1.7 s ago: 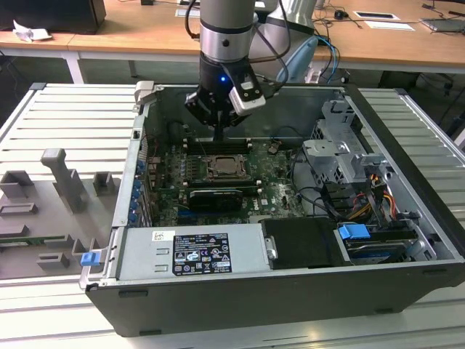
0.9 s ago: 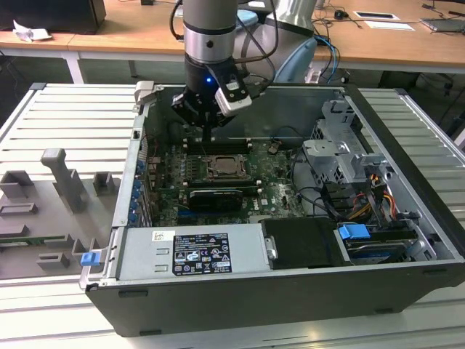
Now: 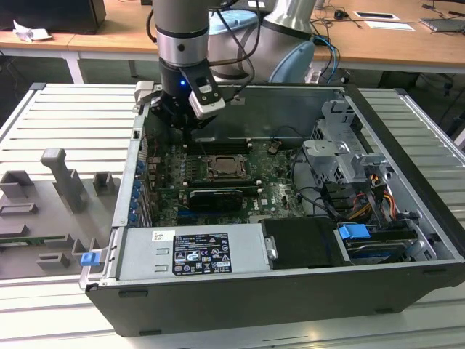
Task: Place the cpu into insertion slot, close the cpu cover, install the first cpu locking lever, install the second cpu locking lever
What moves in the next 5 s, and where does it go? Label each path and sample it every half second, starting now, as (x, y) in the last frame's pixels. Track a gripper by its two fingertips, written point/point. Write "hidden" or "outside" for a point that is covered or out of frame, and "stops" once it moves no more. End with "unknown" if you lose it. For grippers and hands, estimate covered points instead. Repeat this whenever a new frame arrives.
first metal CPU locking lever: (203, 148) (203, 148) (210, 148) (218, 147) (221, 149) (223, 150) (223, 152) stops
gripper: (187, 146)/(187, 146) (188, 142)/(188, 142) (199, 141)/(198, 141) (211, 142)/(211, 142) (223, 146)/(223, 146) (224, 149)/(224, 149) (226, 150)/(226, 150) (229, 151)/(229, 151) stops

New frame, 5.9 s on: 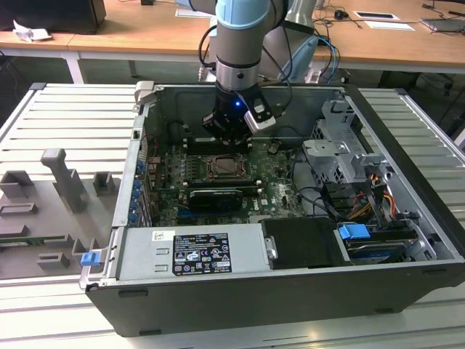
gripper: (231, 155)/(231, 155) (231, 156)/(231, 156) (231, 155)/(231, 155) (231, 152)/(231, 152) (231, 153)/(231, 153) (231, 154)/(231, 154) (232, 155)/(231, 155) (232, 156)/(232, 156) (233, 148)/(233, 148) (234, 158)/(234, 158) (235, 165)/(235, 165)

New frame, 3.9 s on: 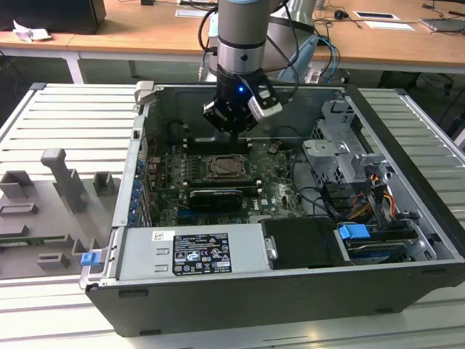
second metal CPU locking lever: (226, 169) (226, 169) (226, 169) (226, 169) (226, 170) (225, 172) (224, 174) (224, 176) stops
gripper: (233, 147)/(233, 147) (234, 157)/(234, 157) (235, 164)/(235, 164) (234, 170)/(234, 170) (233, 175)/(233, 175) (226, 174)/(226, 174) (220, 175)/(220, 175) (215, 177)/(215, 177) (214, 180)/(213, 180) stops

